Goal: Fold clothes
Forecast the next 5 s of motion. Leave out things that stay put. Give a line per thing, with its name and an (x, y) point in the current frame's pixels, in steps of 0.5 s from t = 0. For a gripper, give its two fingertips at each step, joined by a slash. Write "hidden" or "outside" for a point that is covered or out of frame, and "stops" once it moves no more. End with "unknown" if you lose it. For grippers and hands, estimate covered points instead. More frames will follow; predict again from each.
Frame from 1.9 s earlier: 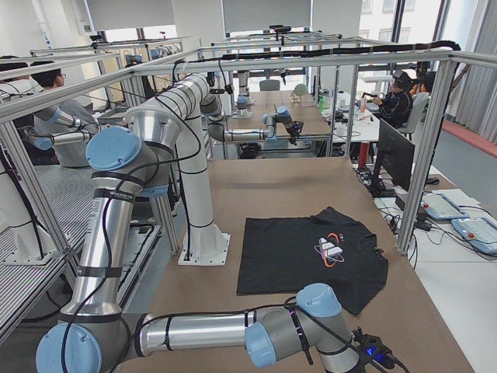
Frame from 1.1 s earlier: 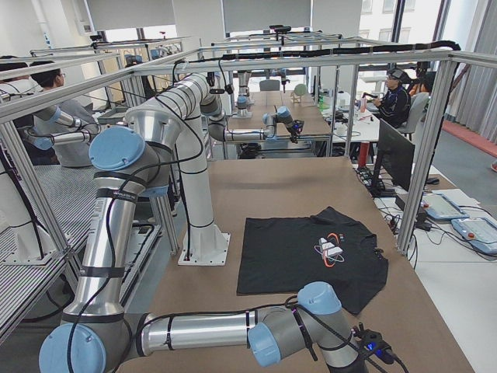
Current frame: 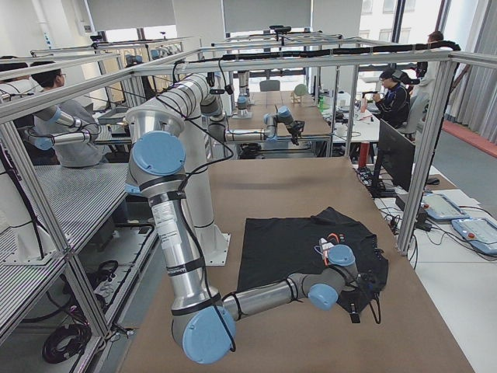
left gripper: (356, 322)/(355, 315) (355, 322)/(353, 315) (355, 321)/(354, 315) (356, 315)/(355, 312) (350, 292)/(349, 290) (345, 274)/(344, 272) (343, 271)/(342, 268) (341, 268)/(340, 265) (338, 265)/(337, 262) (332, 267)/(333, 262) (329, 268)/(331, 261)
right gripper: (294, 145)/(298, 145) (295, 144)/(299, 145) (295, 144)/(299, 145) (294, 144)/(298, 145) (294, 144)/(298, 145) (294, 144)/(298, 145) (294, 144)/(298, 145) (294, 144)/(298, 146) (296, 147)/(300, 149) (309, 169)/(309, 166) (317, 183)/(316, 180)

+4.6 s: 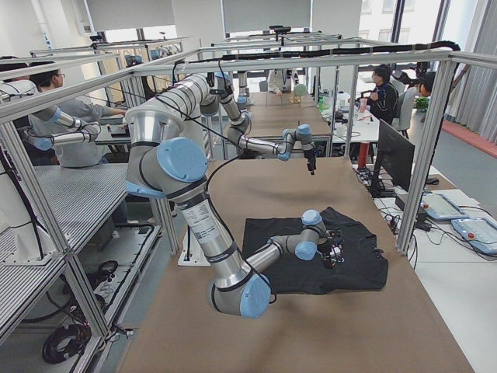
left gripper: (330, 268)/(332, 262) (329, 268)/(331, 261) (328, 267)/(330, 261) (327, 267)/(329, 260) (327, 267)/(329, 260) (326, 267)/(329, 260) (326, 267)/(328, 260) (326, 267)/(328, 261) (324, 268)/(326, 261) (307, 269)/(309, 264) (290, 271)/(293, 266)
right gripper: (313, 175)/(312, 172) (318, 187)/(318, 184) (324, 199)/(323, 196) (327, 207)/(327, 204) (329, 206)/(329, 204) (331, 206)/(330, 204) (332, 207)/(331, 206) (334, 216)/(334, 214) (335, 223)/(334, 220) (322, 220)/(321, 217) (310, 217)/(308, 214)

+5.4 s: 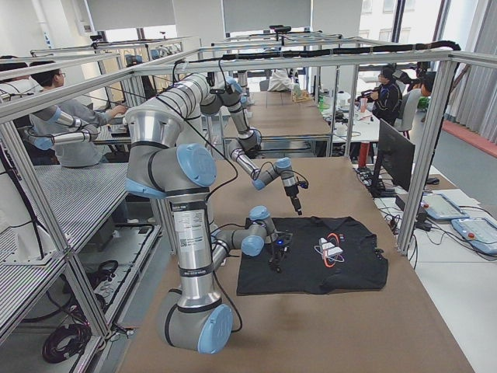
left gripper: (277, 273)/(280, 267) (244, 289)/(248, 283) (235, 295)/(240, 290) (236, 293)/(238, 290) (237, 290)/(238, 288) (237, 289)/(238, 288) (236, 288)/(238, 287) (236, 288)/(238, 286) (236, 288)/(238, 286) (235, 284)/(236, 282) (231, 276)/(232, 274)
right gripper: (301, 215)/(299, 212) (292, 210)/(291, 207) (292, 209)/(291, 206) (292, 209)/(291, 206) (282, 208)/(281, 205) (269, 211)/(269, 208) (258, 215)/(257, 212) (247, 219)/(247, 216) (247, 219)/(247, 217) (246, 216)/(246, 214) (244, 209)/(245, 208)

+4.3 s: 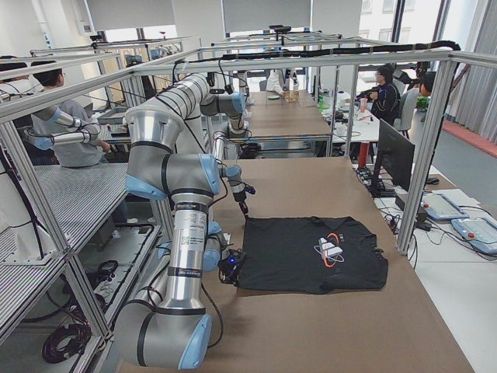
black printed T-shirt: (312, 255) (308, 254) (309, 254) (318, 255) (327, 256) (330, 255) (334, 254) stops
left gripper: (236, 288)/(238, 286) (232, 279)/(234, 278) (240, 272)/(242, 271) (271, 269)/(272, 268) (300, 267)/(301, 265) (321, 268)/(323, 267) (343, 270)/(344, 268) (357, 272)/(358, 269) (356, 276)/(357, 271) (354, 280)/(356, 273) (332, 285)/(334, 280)
right gripper: (247, 218)/(247, 217) (245, 212)/(246, 210) (252, 207)/(253, 205) (278, 205)/(279, 204) (301, 203)/(302, 202) (311, 203)/(312, 201) (321, 202)/(322, 201) (329, 203)/(330, 202) (332, 206)/(335, 206) (335, 209)/(340, 210) (335, 208)/(340, 209)

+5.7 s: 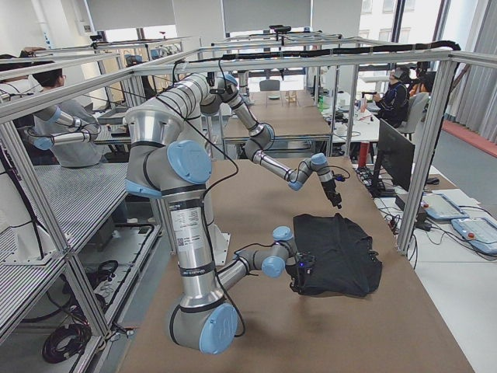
black printed T-shirt: (336, 256) (336, 256) (335, 255) (316, 259) (298, 263) (287, 265) (275, 267) (273, 267) (273, 267) (277, 266) (287, 261)
left gripper: (297, 294)/(302, 290) (296, 296)/(300, 293) (295, 288)/(297, 287) (273, 273)/(275, 271) (255, 260)/(257, 259) (252, 260)/(255, 258) (248, 260)/(252, 257) (254, 260)/(257, 257) (257, 260)/(260, 257) (258, 259)/(261, 257) (261, 258)/(264, 256)
right gripper: (335, 207)/(340, 208) (335, 207)/(340, 208) (335, 207)/(340, 208) (335, 207)/(340, 208) (332, 207)/(337, 209) (318, 209)/(323, 211) (303, 212)/(308, 213) (287, 219)/(292, 220) (281, 223)/(284, 224) (287, 223)/(289, 223) (303, 220)/(305, 220)

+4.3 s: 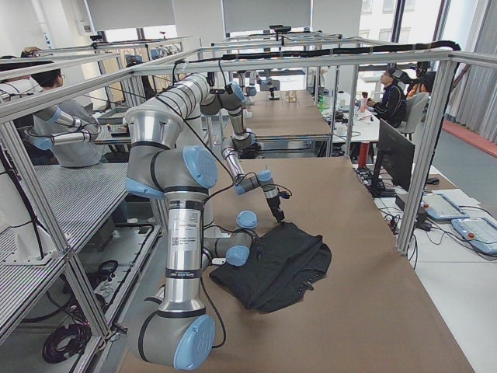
black printed T-shirt: (273, 267) (283, 263) (293, 259) (301, 257) (308, 258) (311, 259) (311, 259) (311, 259) (312, 259) (312, 259) (307, 262)
left gripper: (257, 260)/(260, 257) (260, 259)/(263, 256) (263, 258)/(266, 255) (265, 257)/(268, 255) (265, 257)/(268, 254) (267, 258)/(270, 255) (270, 260)/(274, 257) (267, 263)/(271, 260) (269, 265)/(272, 262) (274, 266)/(277, 263) (264, 271)/(267, 269)
right gripper: (280, 224)/(283, 224) (296, 221)/(299, 221) (312, 218)/(315, 218) (329, 218)/(331, 218) (345, 222)/(348, 223) (352, 223)/(355, 224) (348, 221)/(351, 222) stops

